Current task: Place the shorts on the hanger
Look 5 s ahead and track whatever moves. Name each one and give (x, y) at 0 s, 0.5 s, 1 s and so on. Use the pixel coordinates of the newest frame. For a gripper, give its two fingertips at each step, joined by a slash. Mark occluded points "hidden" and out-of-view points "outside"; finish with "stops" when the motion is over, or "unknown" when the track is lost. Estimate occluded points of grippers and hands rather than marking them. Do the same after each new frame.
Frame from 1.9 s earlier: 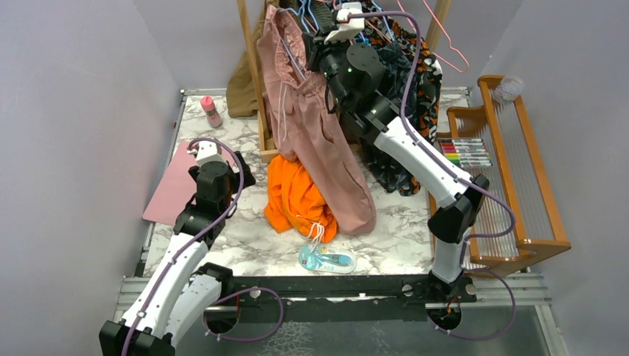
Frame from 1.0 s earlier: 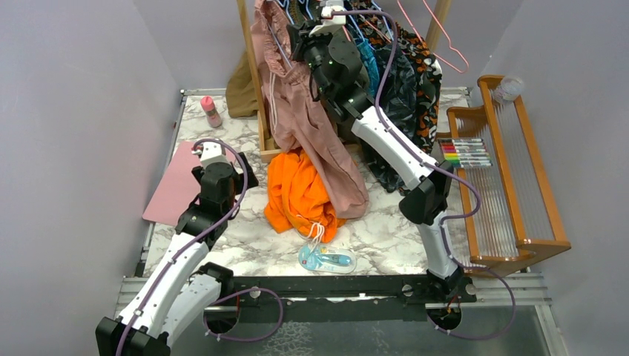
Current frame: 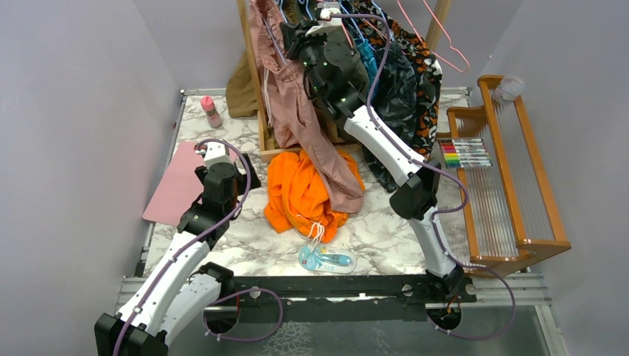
pink shorts: (298, 103) (299, 107) (300, 108) (300, 108) (300, 108) (300, 108) (300, 108) (300, 108) (299, 108) (298, 107) (286, 95)
robot's left gripper: (224, 176)/(252, 168) (224, 176)/(252, 168) (223, 175)/(251, 167) (222, 165)/(250, 155) (218, 109)/(235, 93) (232, 96)/(244, 83) (244, 101)/(256, 89) (250, 100)/(258, 91) (260, 99)/(260, 99) (240, 69)/(240, 69) (217, 42)/(217, 42)
robot's right gripper: (279, 24)/(281, 24) (268, 28)/(283, 25) (294, 31)/(314, 25) (324, 125)/(340, 117) (336, 146)/(352, 138) (336, 153)/(351, 146) stops

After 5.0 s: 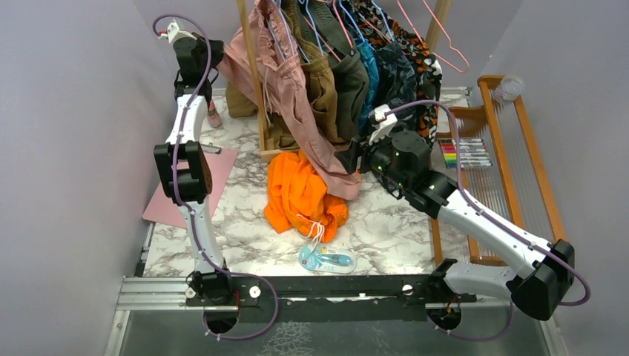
robot's left gripper: (217, 43)/(217, 43) (230, 75)/(230, 75) (236, 82)/(236, 82) (238, 72)/(238, 72) (231, 51)/(231, 51) (230, 49)/(230, 49) (231, 50)/(231, 50) (234, 62)/(234, 62) (233, 84)/(244, 71) (214, 79)/(232, 62) (239, 147)/(263, 136)
robot's right gripper: (336, 152)/(351, 144) (323, 161)/(338, 154) (326, 166)/(342, 161) (312, 129)/(312, 129) (305, 143)/(305, 143) (300, 122)/(300, 122) (287, 134)/(287, 134) (292, 167)/(299, 164) (313, 160)/(326, 153) (321, 104)/(340, 96) (300, 63)/(320, 55)

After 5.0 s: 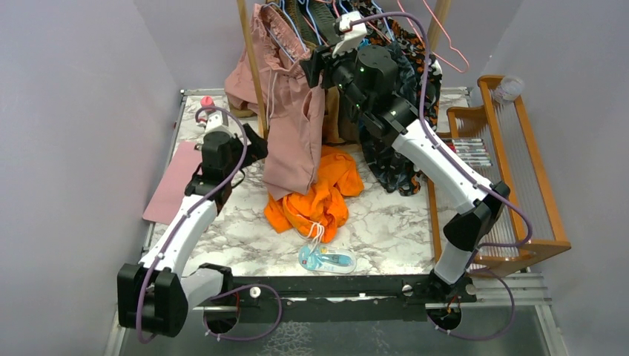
robot's left gripper: (239, 150)/(264, 140) (242, 176)/(268, 170) (243, 179)/(270, 175) (245, 180)/(271, 176) (245, 181)/(272, 177) (245, 181)/(272, 177) (231, 180)/(258, 172) (215, 178)/(244, 167) stops
robot's right gripper: (300, 61)/(320, 54) (300, 57)/(316, 50) (296, 68)/(305, 63) (292, 64)/(294, 63) (304, 61)/(305, 61) (291, 70)/(310, 63) (321, 104)/(342, 90) (312, 184)/(326, 176) (305, 171)/(306, 170) (296, 141)/(296, 141) (312, 176)/(323, 172)

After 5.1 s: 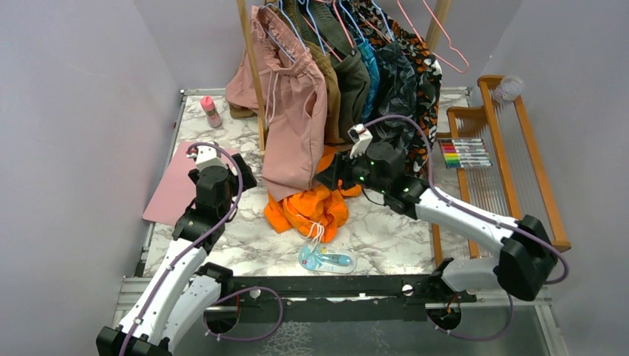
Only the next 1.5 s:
robot's left gripper: (220, 176)/(248, 167) (239, 180)/(266, 174) (258, 188)/(283, 181) (252, 180)/(278, 173)
robot's right gripper: (316, 176)/(328, 172) (353, 178)/(373, 176) (365, 178)/(388, 181) (382, 172)/(405, 176)

